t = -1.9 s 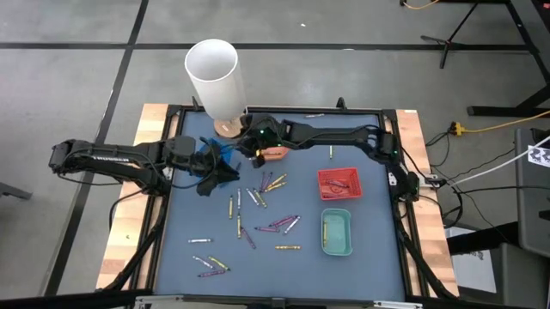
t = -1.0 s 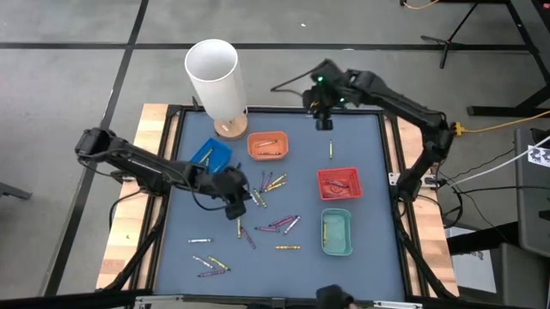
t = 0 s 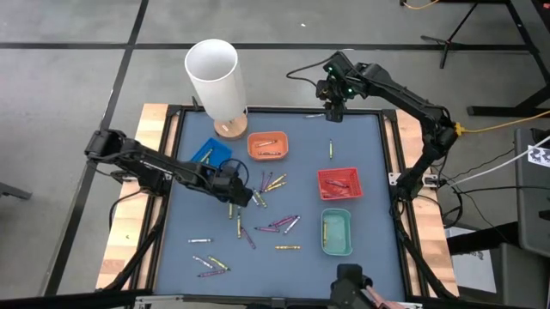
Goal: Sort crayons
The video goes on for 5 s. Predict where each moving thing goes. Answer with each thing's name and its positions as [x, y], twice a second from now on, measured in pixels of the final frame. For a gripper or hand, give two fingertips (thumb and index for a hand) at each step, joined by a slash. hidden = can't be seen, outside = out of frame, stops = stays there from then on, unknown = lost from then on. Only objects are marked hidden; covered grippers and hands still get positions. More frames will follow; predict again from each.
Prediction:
white crayon: [253, 197] [253, 197] [253, 197] [253, 197] hidden hidden hidden hidden hidden [274, 149] [275, 149]
robot's left gripper: [240, 199]/[242, 199] [240, 203]/[242, 204] [241, 202]/[243, 202] [244, 202]/[246, 203] [245, 204]/[247, 205] [246, 204]/[246, 204] [259, 198]/[260, 198] [270, 157]/[270, 157] [267, 143]/[267, 144] stops
robot's right gripper: [324, 106]/[325, 96] [324, 107]/[325, 97] [322, 108]/[323, 99] [322, 108]/[323, 99] [322, 109]/[323, 99] [322, 109]/[323, 99] [322, 109]/[323, 99] [322, 109]/[322, 99] [324, 107]/[325, 98] [329, 117]/[331, 109] [333, 122]/[337, 114]

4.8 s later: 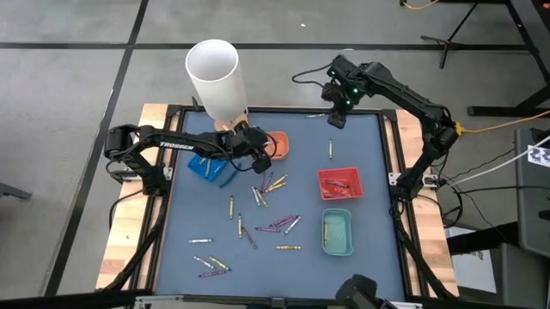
yellow crayon: [331, 149] [331, 149] [331, 149] [331, 149] [331, 149] [330, 150] [325, 150] [310, 151] [296, 154] [288, 156] [283, 147]
robot's left gripper: [266, 141]/[268, 146] [266, 141]/[268, 146] [266, 141]/[268, 146] [266, 141]/[268, 146] [266, 141]/[268, 145] [266, 141]/[268, 145] [268, 142]/[270, 147] [275, 148]/[277, 152] [280, 148]/[281, 153] stops
robot's right gripper: [331, 119]/[334, 111] [335, 123]/[341, 117] [327, 142]/[334, 137] [329, 148]/[335, 143] [329, 150]/[335, 145] [331, 148]/[332, 147] [328, 149]/[329, 149] [307, 150]/[308, 150] [297, 153]/[297, 152] [284, 156]/[284, 155] [284, 148]/[284, 148]

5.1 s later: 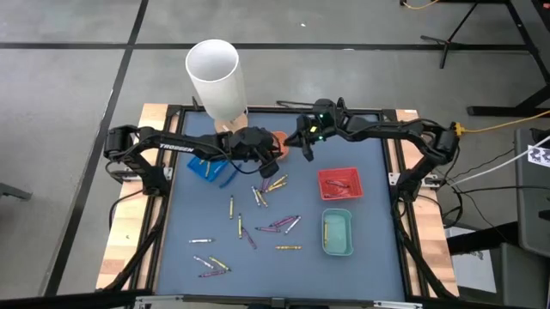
yellow crayon: [283, 144] [285, 128] [279, 128] [279, 128] [278, 128] [277, 128] [277, 128] [277, 128] [279, 131] [280, 132] [281, 135]
robot's left gripper: [281, 149]/[283, 153] [279, 134]/[282, 138] [280, 126]/[284, 129] [280, 127]/[284, 130] [280, 127]/[283, 129] [281, 127]/[282, 127] [282, 128]/[282, 128] [282, 128]/[282, 128] [282, 132]/[282, 132] [276, 139]/[279, 142] [277, 131]/[280, 133]
robot's right gripper: [284, 144]/[284, 143] [287, 129]/[287, 128] [282, 128]/[282, 127] [281, 130]/[281, 129] [280, 129]/[280, 128] [280, 130]/[280, 128] [280, 129]/[280, 128] [280, 129]/[280, 128] [282, 132]/[282, 131] stops

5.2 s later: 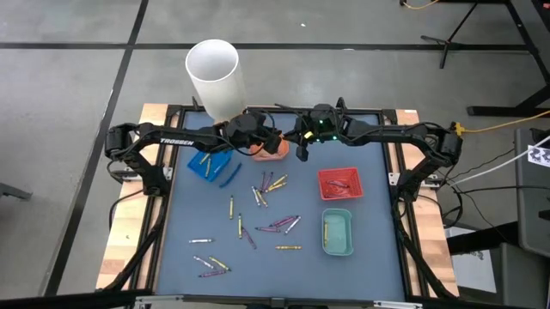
yellow crayon: [282, 136] [282, 136] [281, 135] [281, 135] hidden hidden hidden hidden hidden [213, 167] [214, 167]
robot's left gripper: [279, 130]/[282, 132] [280, 130]/[283, 132] [281, 131]/[282, 131] [281, 131]/[281, 131] [278, 134]/[279, 134] [247, 135]/[248, 136] [220, 146]/[220, 147] [211, 150]/[212, 151] [210, 149]/[214, 152] stops
robot's right gripper: [284, 137]/[284, 136] [282, 135]/[282, 134] [282, 135]/[282, 134] [282, 136]/[282, 135] [283, 141]/[285, 134] [289, 141]/[291, 134] [289, 140]/[291, 134] [291, 137]/[293, 130] [304, 112]/[307, 107] [308, 114]/[312, 109] [310, 112]/[315, 109]

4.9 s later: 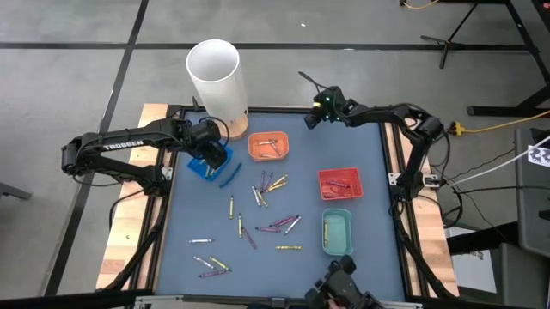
robot's right gripper: [309, 111]/[314, 108] [311, 111]/[317, 109] [312, 113]/[317, 110] [307, 118]/[310, 116] [304, 113]/[304, 113] [303, 114]/[303, 114] [307, 118]/[308, 118] [309, 124]/[309, 124] [324, 132]/[324, 132] [340, 151]/[340, 151] [340, 151]/[340, 150]

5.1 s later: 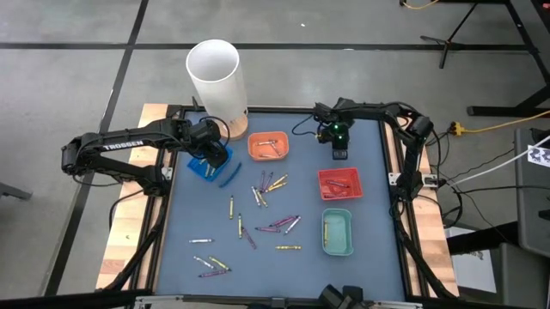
human hand: outside outside outside [369, 306]/[372, 299] [370, 306]/[374, 299] [366, 301]/[367, 292] [362, 296]/[361, 285] [354, 296]/[355, 288] outside outside outside
robot's right gripper: [340, 151]/[340, 150] [345, 150]/[345, 146] [340, 144]/[340, 141] [346, 147]/[345, 143] [346, 143]/[346, 139] [336, 135]/[335, 131] [331, 133]/[331, 129] [331, 132]/[331, 131] [317, 131]/[316, 130] [280, 141]/[280, 140] [268, 139]/[266, 136]

